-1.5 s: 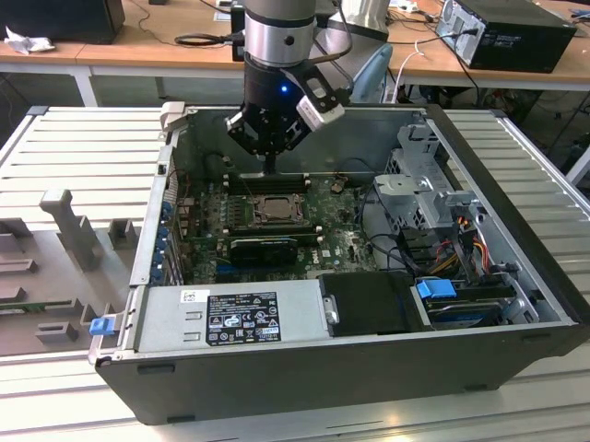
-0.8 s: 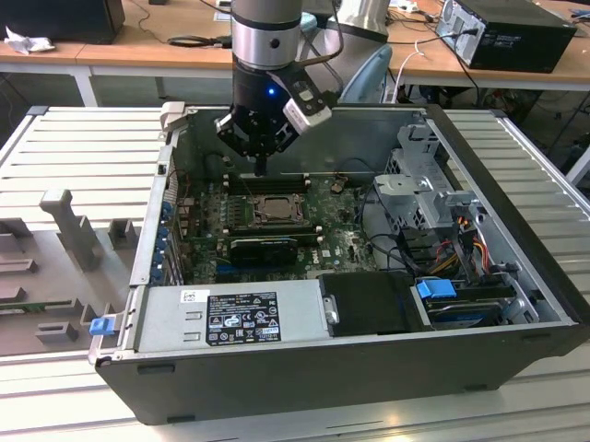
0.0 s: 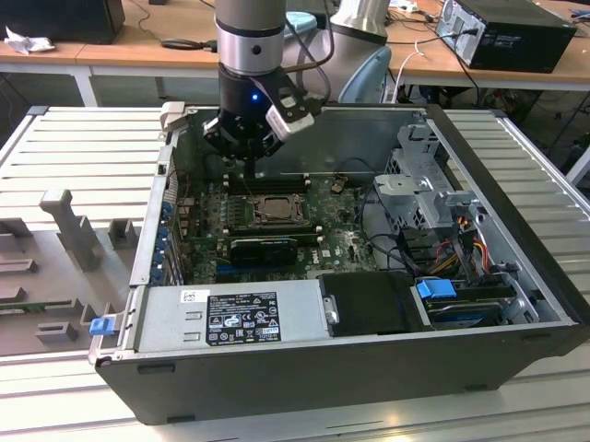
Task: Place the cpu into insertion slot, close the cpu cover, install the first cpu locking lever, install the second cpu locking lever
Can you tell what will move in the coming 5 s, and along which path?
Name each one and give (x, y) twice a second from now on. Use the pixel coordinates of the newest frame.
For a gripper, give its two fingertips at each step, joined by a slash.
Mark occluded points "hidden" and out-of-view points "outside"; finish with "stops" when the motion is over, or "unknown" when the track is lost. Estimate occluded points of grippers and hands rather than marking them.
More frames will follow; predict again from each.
gripper: (249, 179)/(249, 179) (250, 180)/(250, 180) (240, 182)/(239, 182) (237, 183)/(237, 183) (236, 185)/(235, 185) (231, 185)/(231, 185) (229, 182)/(229, 182) (229, 177)/(229, 177) (229, 177)/(229, 177) stops

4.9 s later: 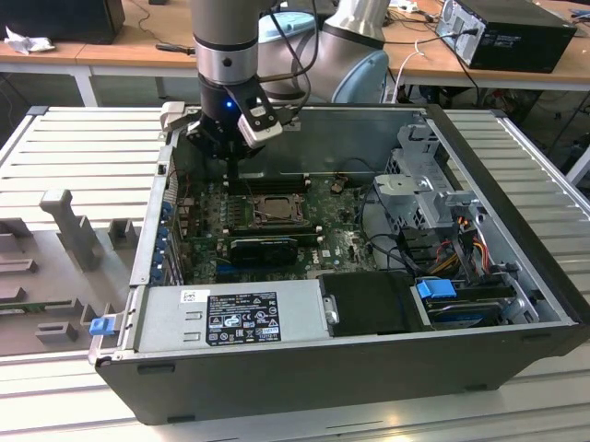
first metal CPU locking lever: (246, 181) (247, 181) (249, 181) (250, 181) (251, 181) (261, 184) (273, 187) stops
gripper: (233, 177)/(233, 177) (236, 177)/(236, 177) (239, 178)/(238, 178) (242, 178)/(241, 178) (245, 178)/(244, 178) (249, 178)/(249, 178) (256, 178)/(255, 178) (258, 178)/(257, 178) (260, 176)/(259, 176) (262, 176)/(262, 176) (267, 177)/(266, 177)

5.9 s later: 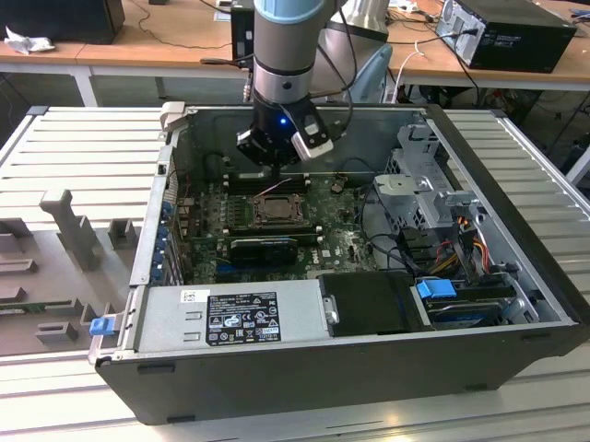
gripper: (275, 180)/(274, 180) (280, 181)/(280, 181) (283, 183)/(283, 183) (283, 187)/(283, 187) (284, 190)/(283, 190) (284, 192)/(284, 192) (285, 193)/(284, 193) (285, 194)/(284, 194) (285, 195)/(285, 195) (285, 194)/(284, 194) (285, 187)/(285, 187)

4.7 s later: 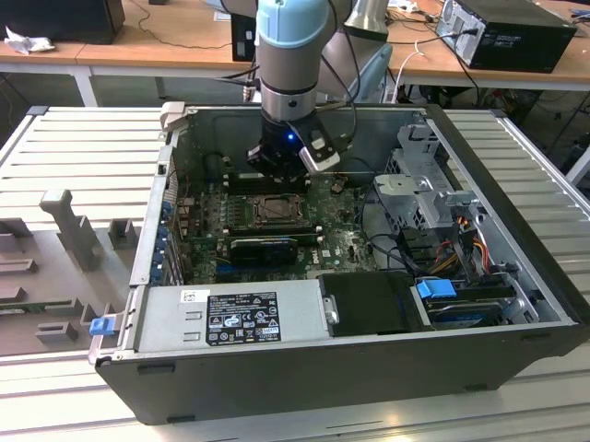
gripper: (285, 190)/(285, 190) (285, 187)/(285, 187) (285, 188)/(285, 188) (286, 189)/(285, 189) (286, 191)/(285, 191) (286, 191)/(286, 191) (286, 187)/(286, 187) (287, 188)/(287, 188) (288, 196)/(288, 196) (285, 199)/(284, 199) (286, 208)/(285, 208)

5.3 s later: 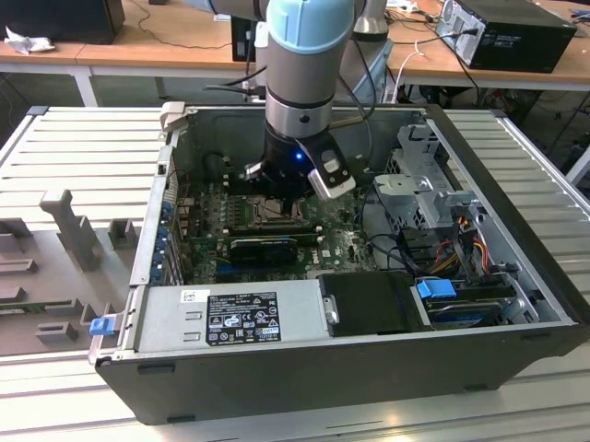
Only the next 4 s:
second metal CPU locking lever: (277, 213) (276, 214) (275, 216) (275, 218) (274, 220) (274, 221) stops
gripper: (286, 212)/(286, 212) (284, 214)/(283, 214) (272, 220)/(272, 220) (266, 222)/(265, 222) (256, 224)/(255, 224) (253, 225)/(252, 226) stops

